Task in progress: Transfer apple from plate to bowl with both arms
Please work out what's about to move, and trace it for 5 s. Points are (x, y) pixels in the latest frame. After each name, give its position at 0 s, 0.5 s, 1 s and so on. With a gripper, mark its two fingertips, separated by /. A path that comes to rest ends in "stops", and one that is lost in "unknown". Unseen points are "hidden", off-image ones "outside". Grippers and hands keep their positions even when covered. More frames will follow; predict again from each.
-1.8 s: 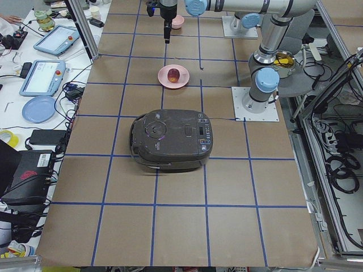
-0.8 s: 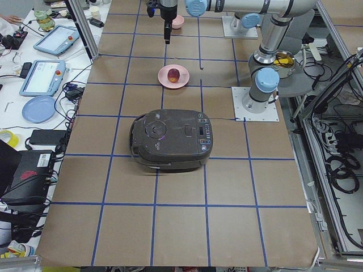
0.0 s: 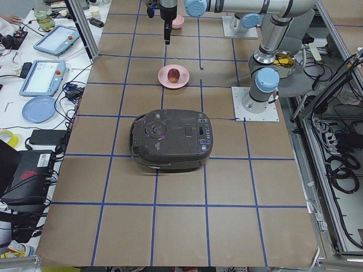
robot's left gripper: (168, 45)/(169, 34) (168, 46)/(169, 34) (167, 46)/(169, 34) (167, 46)/(169, 35) (167, 46)/(168, 35) (168, 49)/(169, 38) (167, 64)/(169, 53) (171, 77)/(172, 66) (173, 81)/(174, 71) (173, 80)/(175, 72) (168, 73)/(169, 65)
robot's right gripper: outside outside outside outside outside outside (171, 12)/(172, 5) (172, 17)/(173, 11) (173, 21)/(173, 16) (175, 20)/(175, 20) (172, 22)/(172, 22)

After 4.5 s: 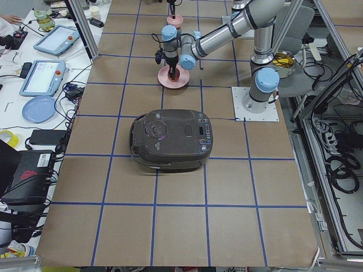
red apple: (174, 75) (173, 68) (172, 60) (171, 54) (172, 48) (172, 40) (172, 36) (174, 39) stops
pink bowl: (175, 22) (175, 29) (176, 36) (176, 42) stops
robot's left gripper: (173, 80)/(175, 72) (168, 73)/(169, 65) (169, 64)/(170, 56) (172, 60)/(172, 52) (174, 54)/(173, 46) (174, 46)/(172, 38) (173, 40)/(170, 31) (175, 42)/(173, 34) (176, 45)/(174, 38) (175, 43)/(172, 32) (170, 43)/(171, 31)
robot's right gripper: (175, 20)/(175, 20) (172, 22)/(172, 22) (174, 35)/(174, 35) (175, 39)/(175, 38) (173, 23)/(172, 17) (176, 1)/outside outside outside stops

